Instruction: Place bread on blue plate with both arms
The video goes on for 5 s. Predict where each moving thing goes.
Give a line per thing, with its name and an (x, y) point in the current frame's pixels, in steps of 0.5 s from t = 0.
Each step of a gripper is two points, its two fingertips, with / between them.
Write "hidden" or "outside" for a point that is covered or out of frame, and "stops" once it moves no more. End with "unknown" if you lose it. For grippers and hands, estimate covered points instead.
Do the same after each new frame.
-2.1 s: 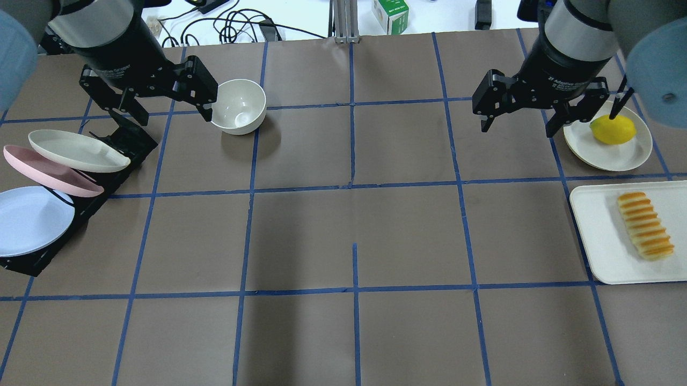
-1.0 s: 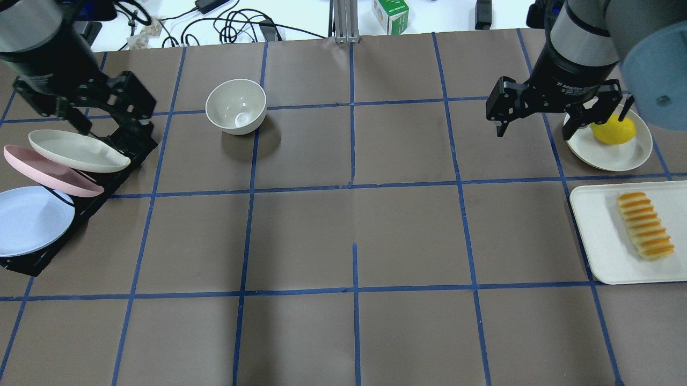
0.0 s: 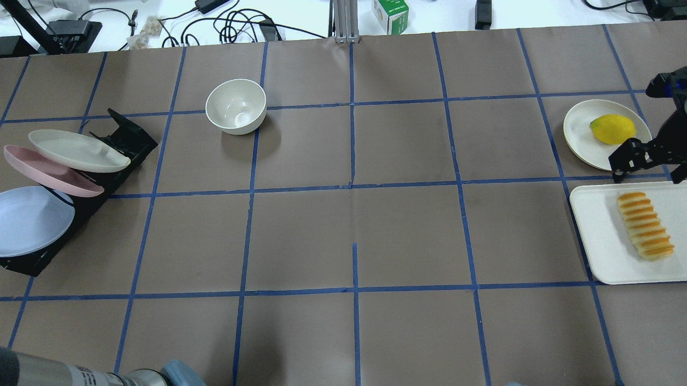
blue plate: (26, 222) (26, 222) (26, 222) (26, 223) (27, 224) (27, 225) (31, 226) (28, 227) (25, 235) (65, 239) (157, 225)
ridged golden bread: (645, 225) (645, 225) (645, 225) (646, 224) (646, 224) (646, 222) (646, 196) (631, 160) (595, 149) (575, 143) (555, 142)
robot's left gripper: outside outside outside outside/(2, 213) outside/(0, 217) outside outside outside outside (26, 230)/(26, 230) (123, 215)/(123, 215)
robot's right gripper: (617, 179)/(671, 179) (644, 205)/outside (644, 213)/(686, 207) (632, 221)/(671, 216) (629, 227)/(666, 223) (638, 224)/(653, 222) (644, 200)/(652, 198) (622, 158)/(627, 157) (586, 149)/(591, 148) (571, 145)/(577, 145) (550, 142)/(555, 143)

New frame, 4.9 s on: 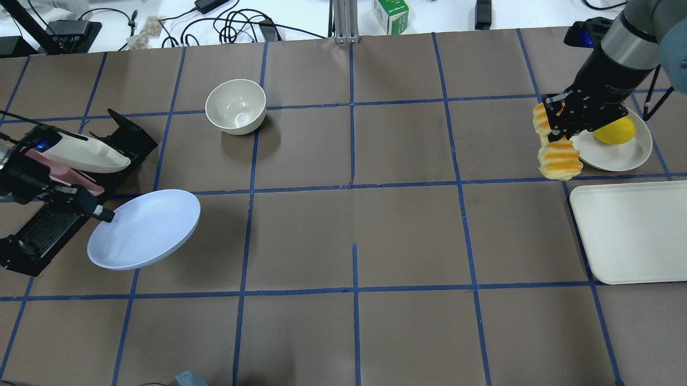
blue plate: (144, 229) (251, 189) (324, 166) (341, 180) (346, 185) stops
ridged golden bread: (556, 142) (549, 142) (544, 142) (542, 144) (528, 145) (483, 145) (412, 154) (364, 172) (347, 185) (347, 191) (359, 187)
robot's left gripper: (111, 219)/(111, 219) (209, 178)/(209, 178) (283, 161)/(283, 161) (301, 177)/(301, 177) (304, 178)/(312, 175) (248, 164)/(280, 160) (196, 137)/(244, 134) (156, 133)/(213, 134) (150, 128)/(209, 129) stops
robot's right gripper: (552, 142)/(557, 143) (544, 142)/(549, 142) (539, 142)/(544, 143) (537, 145)/(543, 146) (529, 147)/(534, 147) (482, 145)/(488, 145) (404, 144)/(409, 144) (356, 162)/(361, 162) (343, 174)/(348, 174) (343, 181)/(349, 181) (332, 179)/(364, 181)

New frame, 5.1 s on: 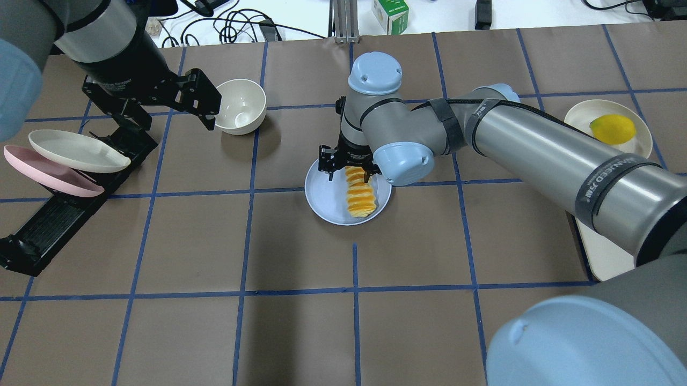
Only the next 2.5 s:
robot's right gripper: (332, 178)/(364, 180) (339, 156)/(378, 157) (388, 138)/(432, 138) (451, 132)/(504, 131) (508, 118)/(568, 119) (489, 120)/(548, 123)

